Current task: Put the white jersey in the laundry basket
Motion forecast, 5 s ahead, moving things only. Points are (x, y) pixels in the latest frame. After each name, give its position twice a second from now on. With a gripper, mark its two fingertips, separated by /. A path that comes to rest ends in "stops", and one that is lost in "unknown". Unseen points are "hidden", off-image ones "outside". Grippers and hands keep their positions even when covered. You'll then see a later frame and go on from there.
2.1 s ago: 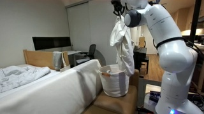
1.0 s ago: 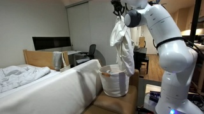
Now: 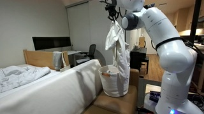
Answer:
white jersey: (119, 50) (118, 52) (118, 54) (118, 57) (119, 60) (119, 61) (119, 63) (119, 64) (119, 66) (119, 68) (120, 70)
gripper: (117, 23)/(116, 23) (115, 24)/(114, 24) (115, 27)/(113, 28) (115, 32)/(115, 33) (117, 35)/(116, 35) (118, 37)/(117, 38) (118, 38)/(117, 38) (117, 41)/(116, 42) (116, 47)/(116, 47) (117, 51)/(116, 51) (118, 55)/(117, 56)

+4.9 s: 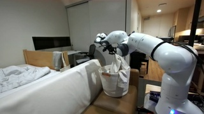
white jersey: (120, 70) (120, 71) (120, 71) (120, 72) (119, 73) (119, 75) stops
gripper: (118, 55)/(117, 55) (118, 57)/(117, 58) (118, 57)/(117, 58) (118, 57)/(117, 58) (119, 55)/(116, 59) (119, 55)/(114, 59) (119, 55)/(114, 60) (117, 55)/(112, 60) (113, 53)/(108, 58) (111, 49)/(106, 54) (110, 47)/(104, 50)

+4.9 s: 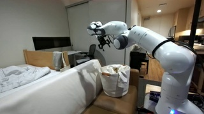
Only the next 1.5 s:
gripper: (110, 47)/(105, 51) (109, 44)/(104, 47) (110, 42)/(104, 44) (111, 41)/(104, 43)

